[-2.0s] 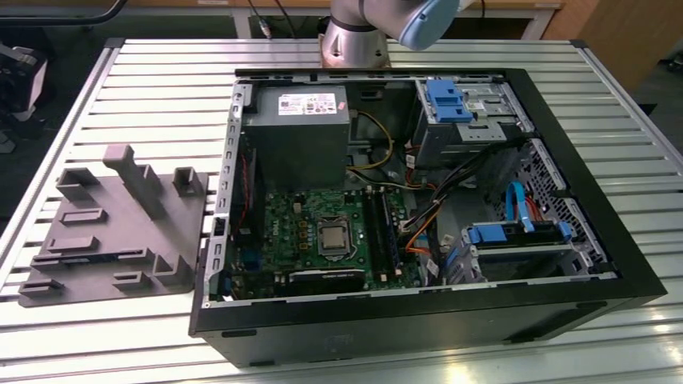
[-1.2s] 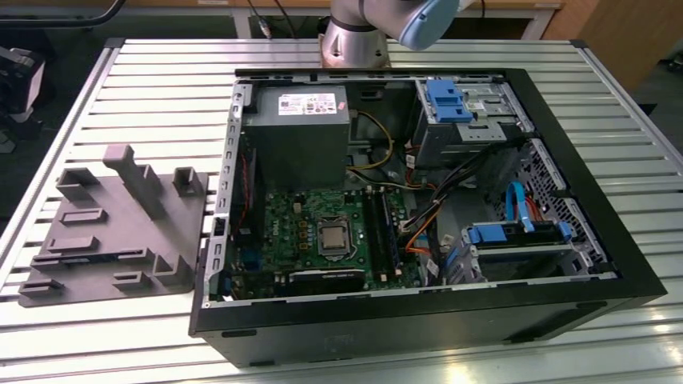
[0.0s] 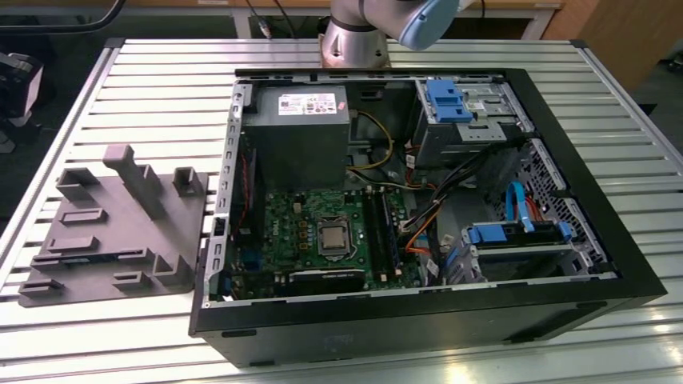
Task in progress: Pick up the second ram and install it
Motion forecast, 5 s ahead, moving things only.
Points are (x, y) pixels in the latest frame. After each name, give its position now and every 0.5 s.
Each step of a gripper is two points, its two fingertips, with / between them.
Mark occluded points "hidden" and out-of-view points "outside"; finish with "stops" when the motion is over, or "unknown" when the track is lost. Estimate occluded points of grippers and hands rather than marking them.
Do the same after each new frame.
black robot gripper: (14, 151)/(18, 147) (17, 152)/(21, 148) (19, 153)/(24, 148) (22, 153)/(27, 149) (25, 154)/(29, 150) (27, 155)/(31, 151) (28, 156)/(32, 152) stops

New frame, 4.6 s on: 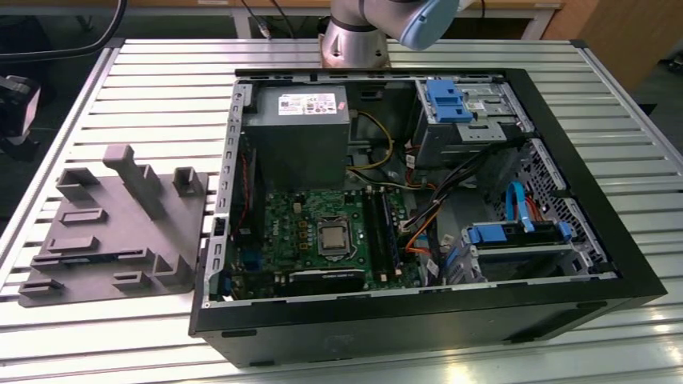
black robot gripper: (28, 160)/(32, 156) (28, 162)/(32, 157) (29, 163)/(33, 159) (29, 165)/(33, 161) (30, 169)/(34, 164) (31, 171)/(35, 167) (31, 174)/(35, 170) stops

